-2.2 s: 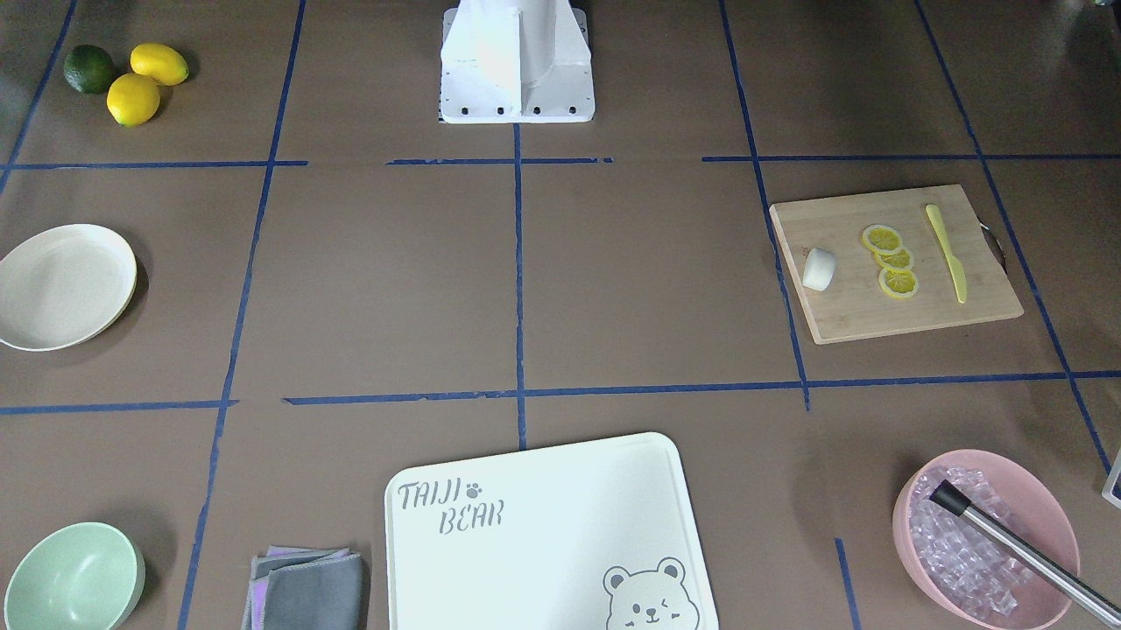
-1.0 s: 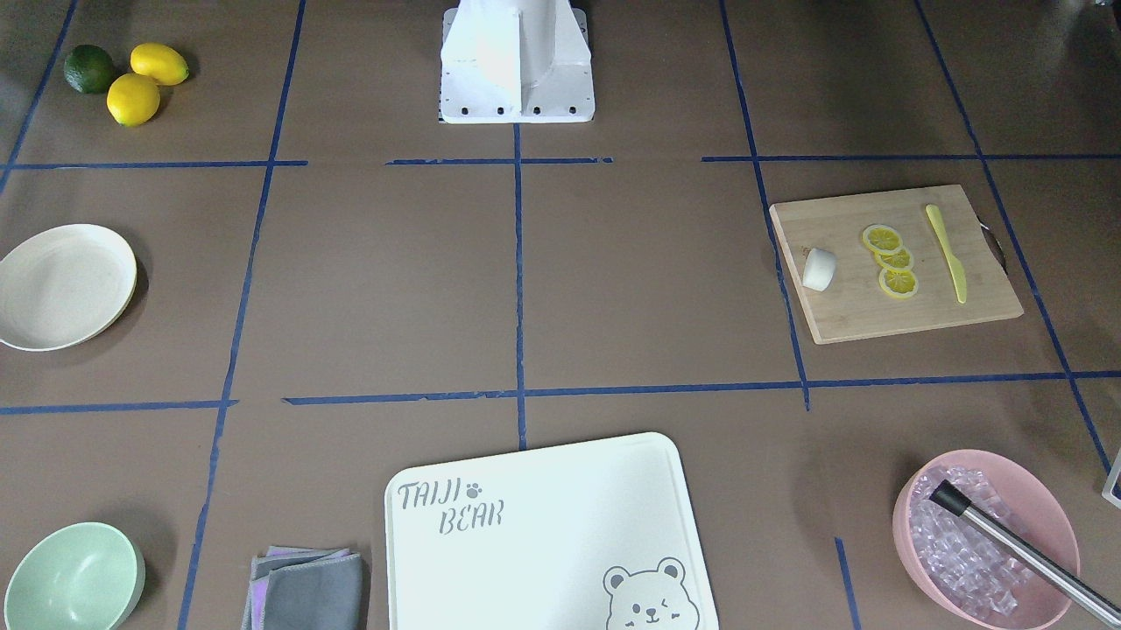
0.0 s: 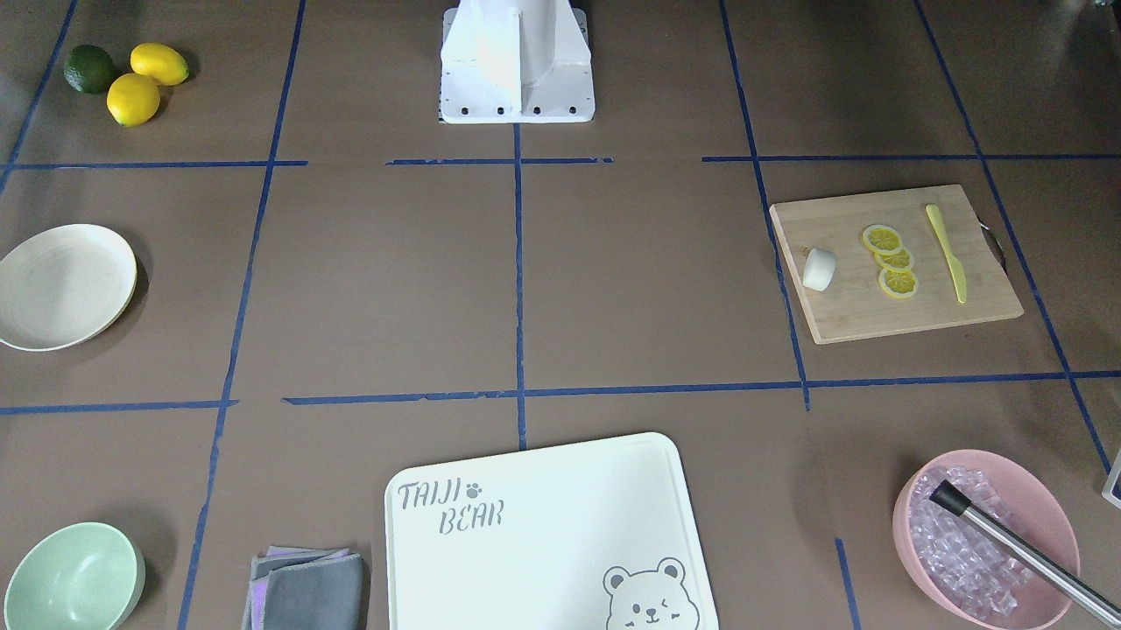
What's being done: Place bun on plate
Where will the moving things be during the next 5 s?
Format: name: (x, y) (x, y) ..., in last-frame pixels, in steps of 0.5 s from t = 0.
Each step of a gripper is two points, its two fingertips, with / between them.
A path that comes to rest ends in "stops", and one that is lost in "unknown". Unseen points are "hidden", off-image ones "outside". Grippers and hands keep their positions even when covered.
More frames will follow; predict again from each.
round white plate: (63, 287) (63, 287) (63, 287) (63, 287) (63, 287) (111, 289) (169, 292) (227, 295) (335, 295) (460, 293) (518, 293)
robot's right gripper: outside outside (4, 294)/outside (17, 292)/outside (10, 297)/outside outside (30, 291)/(27, 292) (142, 295)/(139, 295) (319, 299)/(317, 299) (435, 286)/(432, 286) (460, 288)/(457, 288)

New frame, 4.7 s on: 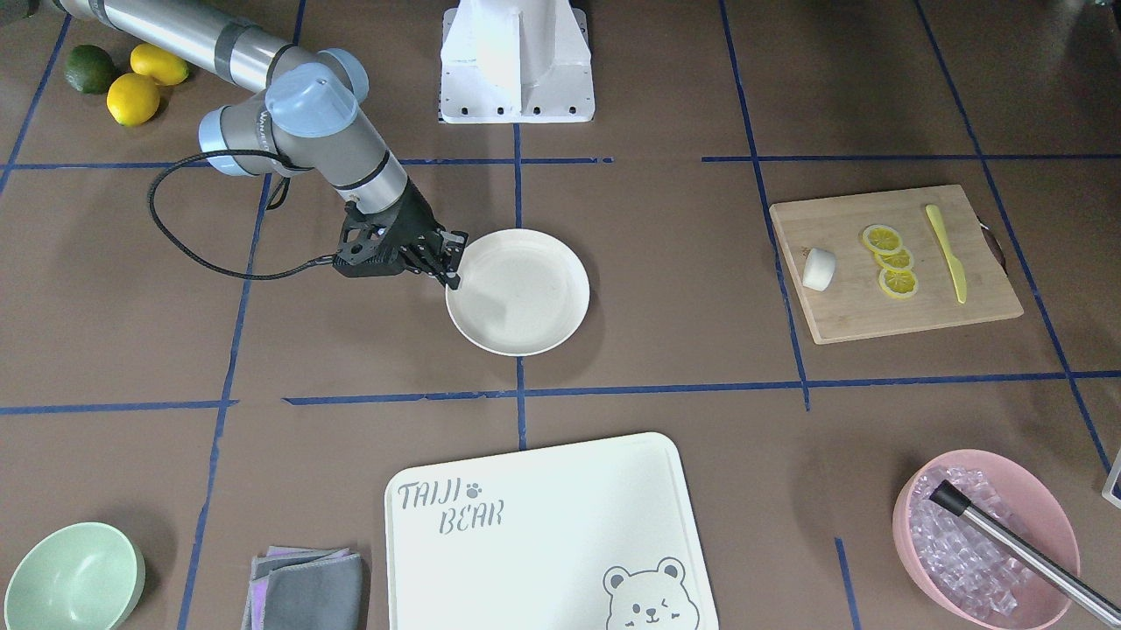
robot's left gripper: outside outside outside outside (1091, 232)/(1026, 226) (969, 222)/(905, 221) (885, 241)/(826, 240) (852, 269)/(796, 269) (847, 270)/(792, 270) (842, 270)/(794, 269) (837, 270)/(798, 270)
robot's right gripper: (453, 285)/(451, 285) (460, 287)/(457, 287) (467, 287)/(444, 288) (453, 272)/(395, 269) (379, 283)/(315, 278) (266, 292)/(196, 291) (116, 295)/(38, 303) (39, 285)/outside stops

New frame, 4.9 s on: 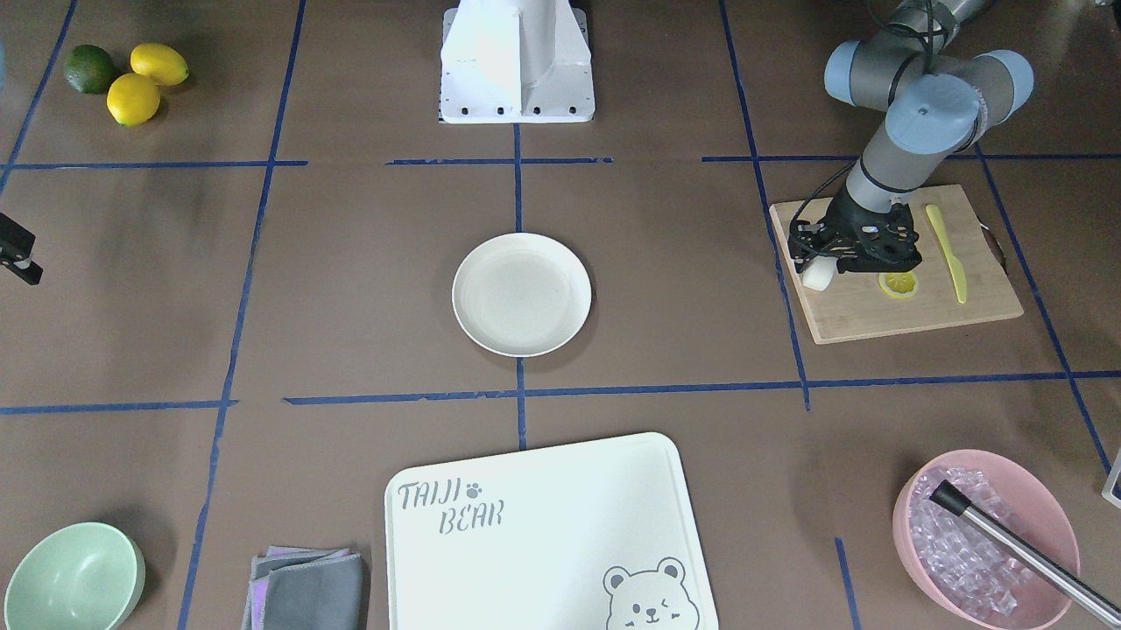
small white bun: (818, 270) (821, 270) (800, 270) (777, 270) (711, 271) (622, 274) (534, 276) (523, 282) stops
robot's left gripper: (839, 270)/(797, 270) (832, 271)/(803, 271) (823, 269)/(803, 269) (798, 269)/(778, 269) (709, 253)/(688, 255) (590, 259)/(570, 263) (537, 274)/(517, 278) (531, 279)/(511, 283) (532, 282)/(510, 287) (540, 283)/(503, 291) (556, 280)/(497, 293)
robot's right gripper: (36, 279)/outside (31, 280)/outside (27, 280)/outside (9, 278)/outside outside outside outside stops

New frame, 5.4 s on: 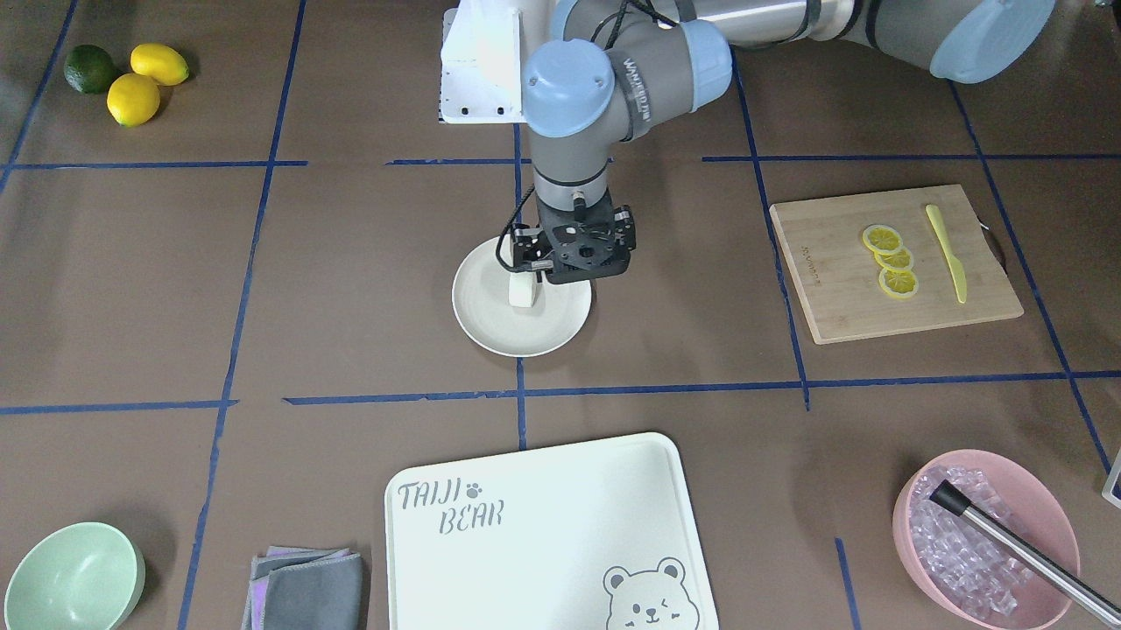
robot's left gripper: (609, 268)/(545, 279) (772, 262)/(700, 263) (1014, 260)/(936, 250) outside/(1095, 215) outside outside outside stops

